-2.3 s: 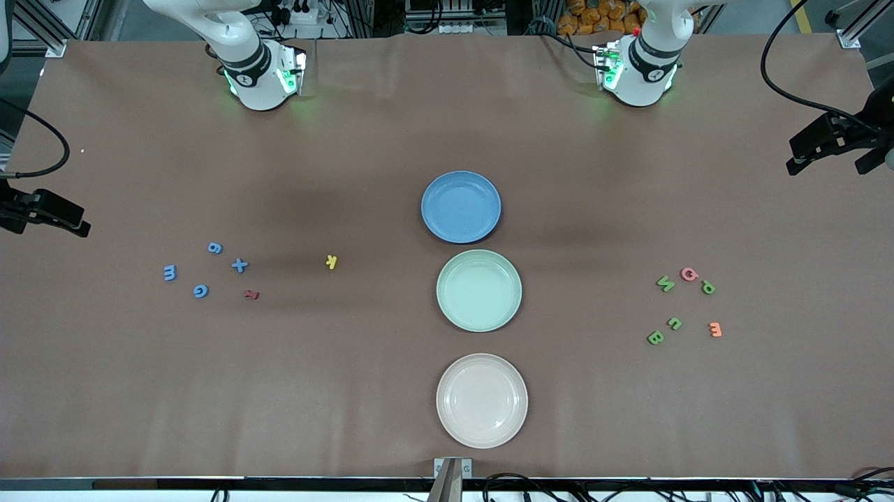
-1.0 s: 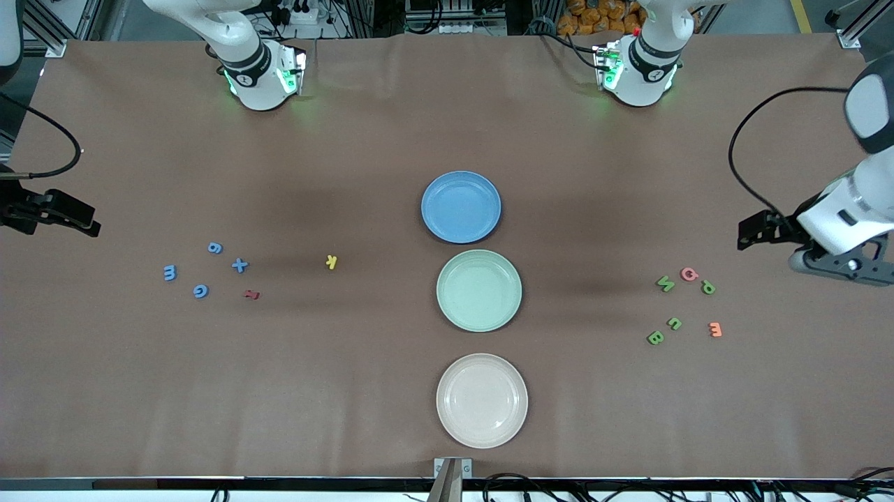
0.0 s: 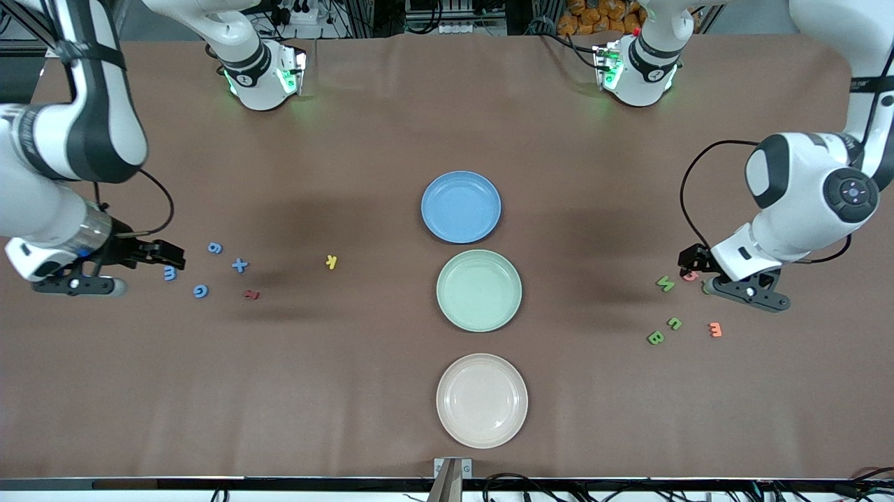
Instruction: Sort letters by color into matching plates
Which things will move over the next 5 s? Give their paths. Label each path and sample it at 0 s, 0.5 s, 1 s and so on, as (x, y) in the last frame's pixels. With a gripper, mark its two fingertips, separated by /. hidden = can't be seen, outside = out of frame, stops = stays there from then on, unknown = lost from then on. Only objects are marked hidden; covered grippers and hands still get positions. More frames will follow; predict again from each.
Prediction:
robot's left gripper: (683, 273)/(725, 287) (668, 277)/(706, 295) (660, 271)/(693, 292) (656, 272)/(687, 294) (654, 271)/(683, 294) (653, 269)/(678, 292) (652, 269)/(675, 291) (658, 277)/(668, 287) (662, 281)/(671, 291) (671, 308)/(682, 318) (634, 311)/(646, 319)
robot's right gripper: (139, 264)/(182, 265) (179, 260)/(217, 262) (195, 262)/(231, 264) (212, 267)/(247, 269) (222, 263)/(255, 264) (227, 260)/(256, 262) (229, 261)/(252, 262) stops

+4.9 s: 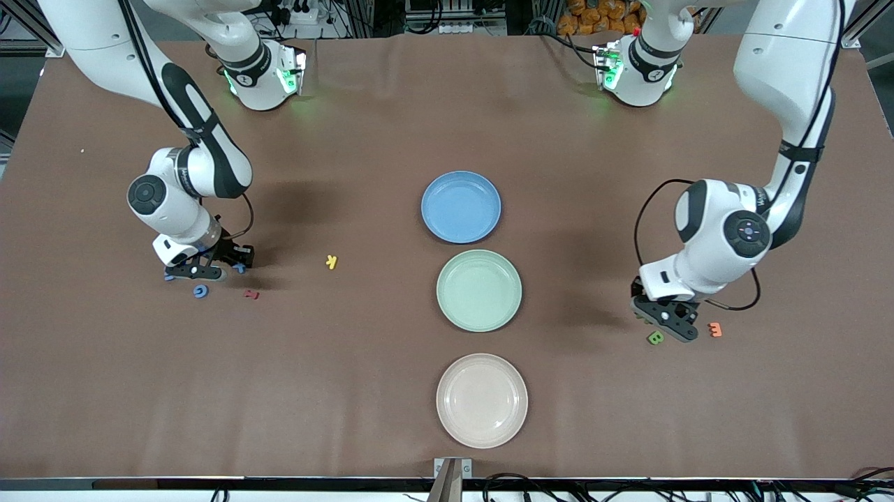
blue letter X: (240, 265) (242, 267) (265, 268) (288, 268) hidden hidden hidden hidden hidden (450, 212) (450, 212)
robot's left gripper: (639, 311)/(651, 319) (597, 306)/(610, 312) (551, 292)/(565, 296) (516, 282)/(530, 284) (485, 275)/(497, 277) (480, 277)/(497, 278) (494, 293)/(533, 294) (576, 309)/(618, 316) (649, 314)/(688, 333) (655, 316)/(691, 338) (661, 313)/(692, 338)
robot's right gripper: (234, 263)/(249, 264) (235, 264)/(249, 265) (253, 267)/(268, 267) (293, 263)/(308, 262) (347, 241)/(362, 237) (380, 219)/(396, 215) (419, 209)/(435, 205) (438, 205)/(453, 201) (438, 198)/(470, 190) (417, 210)/(453, 204) (366, 250)/(404, 250)

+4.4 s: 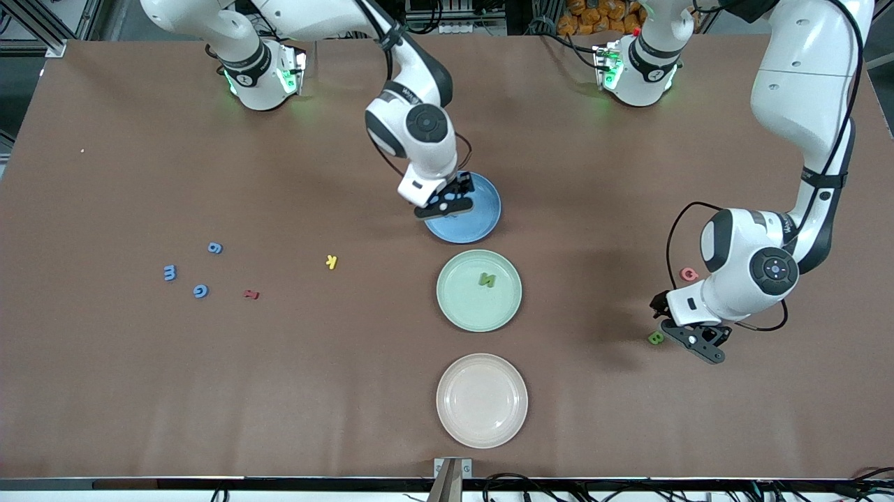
robot's left gripper: (657, 316)/(693, 338) (660, 314)/(692, 339) (660, 308)/(689, 333) (661, 308)/(686, 331) (661, 308)/(685, 329) (662, 310)/(682, 328) (667, 316)/(675, 324) (669, 326)/(678, 333) (618, 318)/(627, 324) (553, 297)/(562, 303) (509, 280)/(519, 284)
robot's right gripper: (426, 203)/(461, 196) (379, 241)/(416, 240) (308, 278)/(346, 284) (235, 299)/(273, 308) (165, 296)/(204, 300) (161, 276)/(198, 281) (171, 261)/(206, 266) (180, 255)/(214, 259) (187, 249)/(220, 253) (195, 249)/(225, 253) (205, 251)/(223, 253)

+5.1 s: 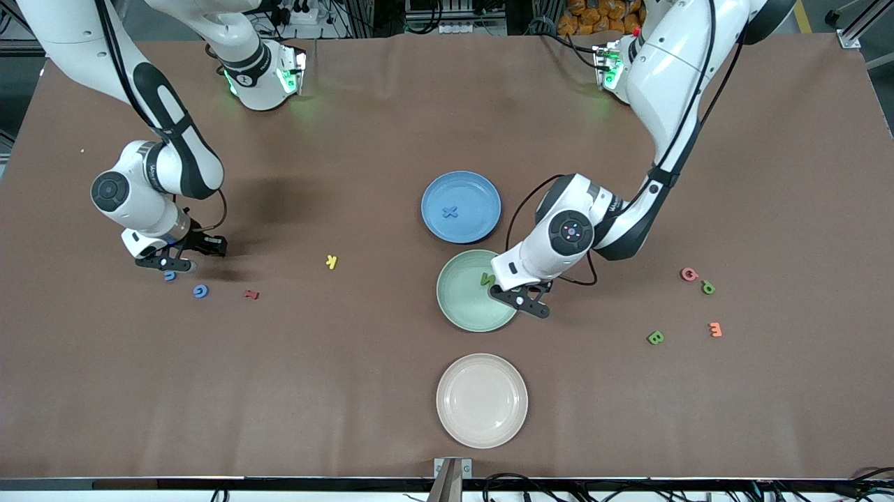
robot's left gripper: (505, 280)/(515, 284) (496, 282)/(507, 286) (496, 289)/(528, 299) (574, 320)/(604, 336) (624, 333)/(639, 342) (636, 335)/(655, 350) (645, 337)/(662, 355) (655, 339)/(670, 356) (656, 343)/(663, 352) (645, 343)/(653, 351) (578, 325)/(587, 331)
robot's right gripper: (206, 251)/(222, 253) (209, 252)/(222, 253) (219, 252)/(232, 253) (253, 262)/(266, 262) (315, 249)/(329, 248) (371, 228)/(385, 227) (424, 224)/(438, 222) (445, 210)/(460, 207) (431, 216)/(466, 212) (362, 251)/(401, 250) (278, 286)/(318, 282)

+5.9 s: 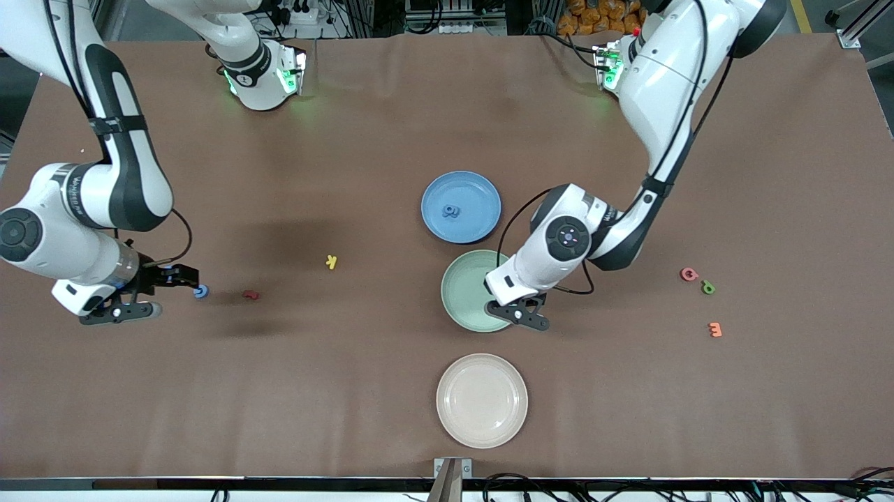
blue letter M: hidden hidden hidden (169, 273) (169, 273) (169, 273) (169, 274) (169, 275) (169, 276) (197, 283) hidden
robot's left gripper: (498, 298)/(507, 301) (492, 295)/(502, 298) (524, 305)/(560, 317) (604, 310)/(649, 316) (665, 294)/(711, 295) (689, 290)/(731, 290) (692, 282)/(734, 280) (698, 283)/(737, 280) (700, 286)/(737, 284) stops
robot's right gripper: (155, 291)/(196, 285) (115, 288)/(155, 279) (121, 284)/(158, 272) (139, 283)/(175, 272) (149, 279)/(179, 270) (157, 279)/(178, 273) (161, 280)/(177, 275) (163, 280)/(174, 277) (165, 281)/(176, 277) (195, 282)/(205, 280) (263, 279)/(274, 278)

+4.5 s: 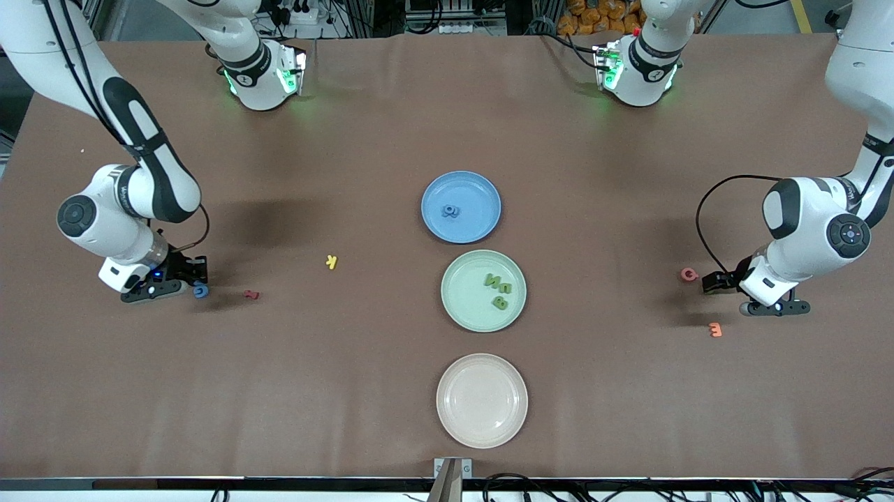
blue letter M: (197, 283) hidden hidden hidden hidden hidden (460, 216) stops
robot's left gripper: (707, 289)/(737, 287) (704, 290)/(733, 289) (701, 290)/(725, 289) (703, 292)/(720, 292) (704, 292)/(720, 292) (705, 292)/(720, 292) (706, 292)/(720, 291) (710, 292)/(719, 292) (706, 293)/(716, 292) (684, 304)/(695, 306) (631, 304)/(642, 307)
robot's right gripper: (194, 283)/(204, 280) (260, 279)/(271, 278) (339, 257)/(350, 257) (411, 230)/(421, 229) (448, 218)/(458, 216) (440, 218)/(468, 214) (392, 238)/(429, 235) (299, 281)/(339, 278) (220, 301)/(261, 294) (168, 297)/(207, 291) (170, 295)/(208, 291)

